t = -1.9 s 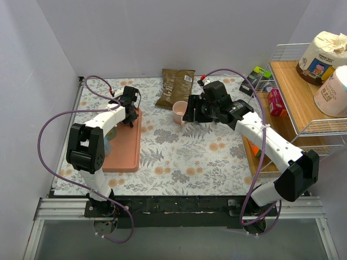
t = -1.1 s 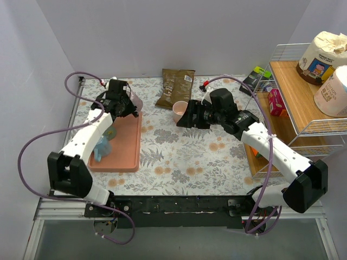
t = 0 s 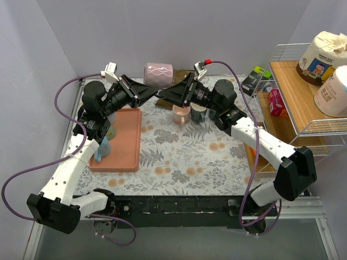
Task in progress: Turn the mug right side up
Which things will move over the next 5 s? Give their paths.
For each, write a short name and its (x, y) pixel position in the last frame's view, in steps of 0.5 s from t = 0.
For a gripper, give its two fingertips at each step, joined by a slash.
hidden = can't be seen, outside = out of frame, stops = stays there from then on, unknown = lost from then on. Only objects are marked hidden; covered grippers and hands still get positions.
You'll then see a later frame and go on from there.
purple mug with black handle: (158, 75) (157, 73) (156, 76) (162, 100) (162, 120) (163, 122) hidden hidden hidden (160, 118) (160, 118)
robot's left gripper: (157, 90)/(158, 88) (158, 89)/(158, 88) (155, 97)/(161, 88) (126, 106)/(141, 93) (117, 113)/(134, 99) (114, 120)/(131, 106) (112, 129)/(129, 114) (108, 135)/(125, 119) (103, 158)/(118, 140) (91, 154)/(105, 137) (80, 152)/(90, 136)
robot's right gripper: (160, 92)/(162, 96) (160, 90)/(160, 90) (159, 93)/(160, 93) (170, 113)/(171, 113) (168, 129)/(169, 129) (169, 131)/(171, 131) (167, 129)/(168, 128) (159, 130)/(167, 126) (159, 122)/(169, 119) (164, 128)/(175, 125) (167, 127)/(177, 124)

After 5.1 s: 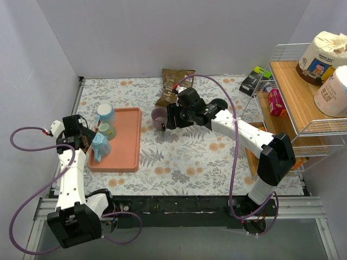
light blue faceted mug: (101, 146) (103, 145) (104, 145) (105, 145) (105, 145) (105, 145) (106, 145) (107, 143) (108, 141) (124, 115) (133, 99)
robot's left gripper: (81, 152)/(89, 138) (96, 159)/(97, 156) (103, 161)/(104, 159) (101, 160)/(107, 147) (106, 158)/(111, 150) (107, 155)/(114, 148) (107, 152)/(111, 148) (109, 151)/(112, 149) (110, 145)/(113, 142) (127, 119)/(128, 117) (136, 101)/(136, 99)
robot's right gripper: (167, 127)/(177, 124) (169, 125)/(179, 124) (171, 124)/(180, 122) (169, 126)/(178, 125) (169, 128)/(178, 126) (169, 127)/(178, 126) (169, 126)/(178, 126) (169, 125)/(177, 125) (168, 126)/(176, 126) (161, 117)/(169, 119) (160, 116)/(162, 124)

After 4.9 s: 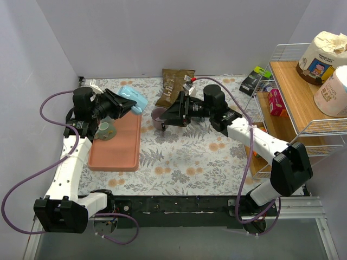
light blue faceted mug: (133, 99) (135, 99) (139, 101) (139, 104) (139, 107) (140, 109) (142, 110) (151, 115) (164, 122) (170, 123) (169, 121)
robot's left gripper: (134, 104)/(135, 102) (140, 98)/(140, 96) (146, 101)/(147, 100) (146, 103)/(146, 101) (146, 106)/(147, 104) (146, 106)/(147, 105) (148, 107)/(149, 105) (145, 115)/(152, 100) (138, 132)/(148, 122) (161, 136)/(169, 132) (162, 128)/(167, 126)
robot's right gripper: (160, 116)/(164, 122) (146, 108)/(145, 119) (141, 104)/(140, 115) (143, 108)/(148, 115) (144, 113)/(147, 113) (140, 117)/(142, 116) (138, 117)/(139, 117) (141, 124)/(141, 124) (166, 116)/(166, 116) (166, 109)/(166, 109) (165, 105)/(165, 105)

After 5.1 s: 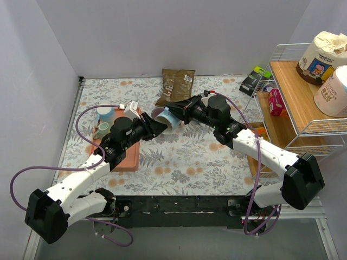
light blue faceted mug: (169, 120) (168, 121) (171, 137) (173, 150) (175, 148) (175, 147) (175, 147) (181, 146) (205, 140) (221, 135) (221, 134)
robot's left gripper: (163, 127)/(166, 125) (162, 126)/(164, 125) (156, 142)/(158, 142) (163, 151)/(165, 151) (162, 148)/(174, 150) (150, 134)/(165, 133) (129, 127)/(144, 121) (126, 128)/(141, 120) (125, 130)/(139, 121) (123, 132)/(138, 123) (121, 133)/(136, 123)
robot's right gripper: (165, 105)/(165, 105) (169, 106)/(170, 110) (182, 127)/(190, 132) (191, 137)/(201, 137) (189, 140)/(199, 139) (182, 139)/(191, 135) (173, 140)/(178, 136) (181, 139)/(181, 139) (222, 135)/(222, 135) (230, 136)/(230, 136) (225, 130)/(234, 135)

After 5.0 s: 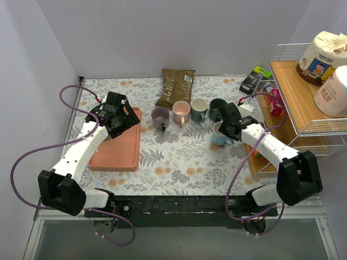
light green cup: (107, 131) (107, 131) (107, 131) (108, 131) (109, 131) (110, 132) (111, 132) (112, 133) (127, 121) (145, 117) (163, 118)
robot's left gripper: (121, 133)/(136, 123) (107, 133)/(123, 120) (89, 147)/(94, 129) (96, 140)/(95, 128) (99, 138)/(98, 131) (100, 138)/(99, 129) (100, 133)/(99, 130) (101, 130)/(101, 129) (116, 115)/(117, 113) (146, 100)/(146, 99) (159, 106)/(159, 106)
robot's right gripper: (225, 130)/(234, 135) (223, 119)/(237, 125) (219, 110)/(233, 116) (220, 111)/(234, 116) (222, 112)/(236, 117) (224, 112)/(237, 117) (224, 112)/(236, 117) (222, 112)/(234, 117) (203, 106)/(214, 108) (187, 108)/(191, 105) (180, 108)/(182, 101)

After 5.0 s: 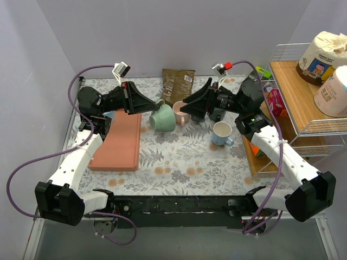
light green cup: (163, 118) (168, 130) (171, 136) (170, 137) (180, 139) (196, 146) (198, 146) (199, 144) stops
robot's left gripper: (160, 106)/(159, 106) (169, 120)/(169, 120) (170, 122)/(170, 122) (171, 122)/(170, 123) (146, 105)/(163, 99) (117, 115)/(136, 105) (111, 113)/(131, 102) (112, 113)/(132, 102) (112, 114)/(132, 103) (93, 123)/(108, 107) (89, 121)/(107, 113)
robot's right gripper: (180, 108)/(182, 100) (172, 121)/(169, 110) (169, 118)/(169, 117) (169, 119)/(169, 119) (177, 126)/(177, 126) (189, 130)/(189, 130) (191, 136)/(191, 136) (191, 136)/(192, 135) (183, 141)/(192, 129) (175, 132)/(188, 121) (176, 133)/(190, 122)

